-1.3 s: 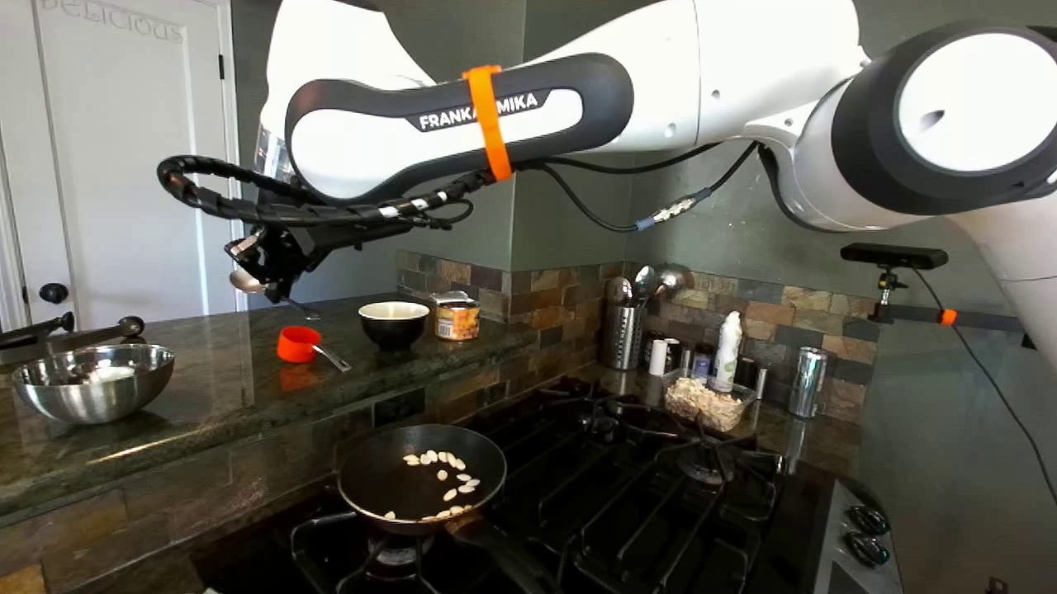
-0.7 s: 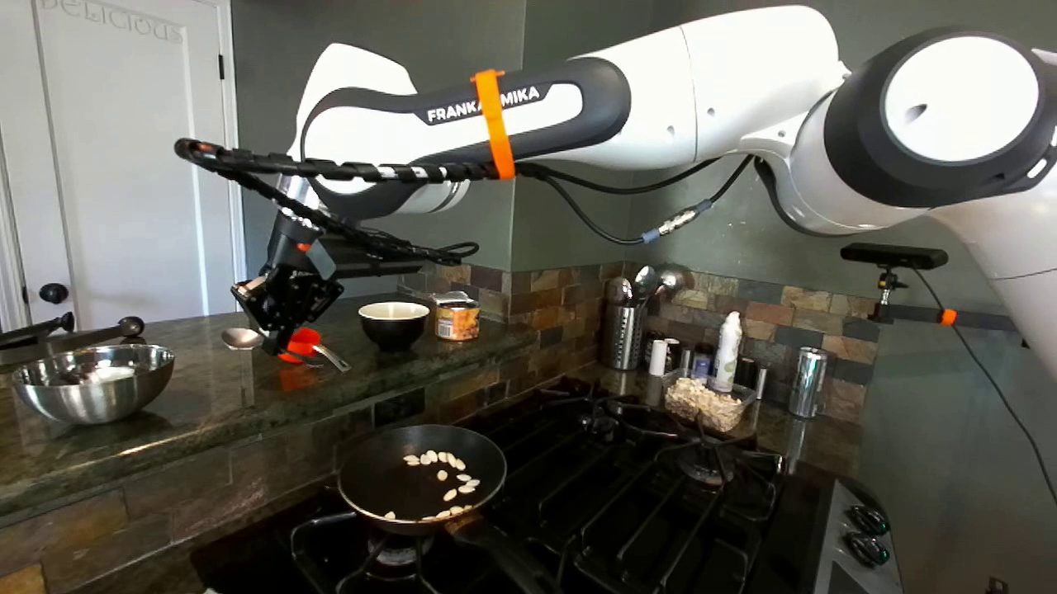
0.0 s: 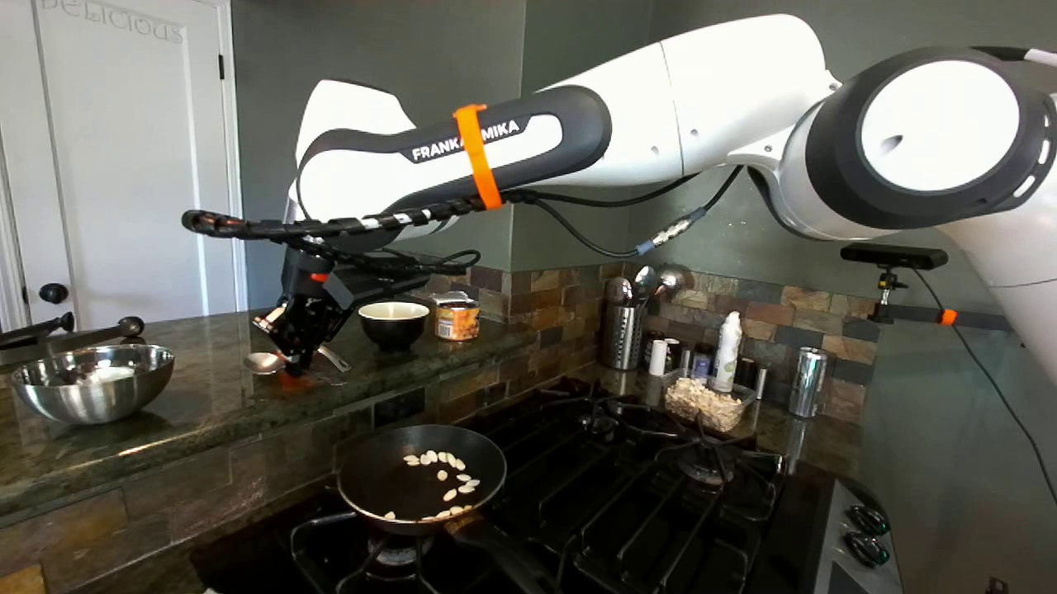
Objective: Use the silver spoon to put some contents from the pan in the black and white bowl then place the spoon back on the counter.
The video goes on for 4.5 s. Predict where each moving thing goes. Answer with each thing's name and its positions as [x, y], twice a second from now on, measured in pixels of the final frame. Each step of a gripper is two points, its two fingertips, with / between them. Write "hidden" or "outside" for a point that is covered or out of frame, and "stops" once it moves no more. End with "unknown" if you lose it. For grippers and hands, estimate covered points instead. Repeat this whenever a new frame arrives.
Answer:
gripper: [301, 371]/[297, 373] [300, 376]/[296, 378] [294, 372]/[290, 374] [287, 375]/[278, 380] [300, 361]/[264, 383] [297, 348]/[246, 374] [309, 330]/[251, 350] [337, 303]/[277, 319] [381, 293]/[324, 313] [400, 295]/[343, 318]

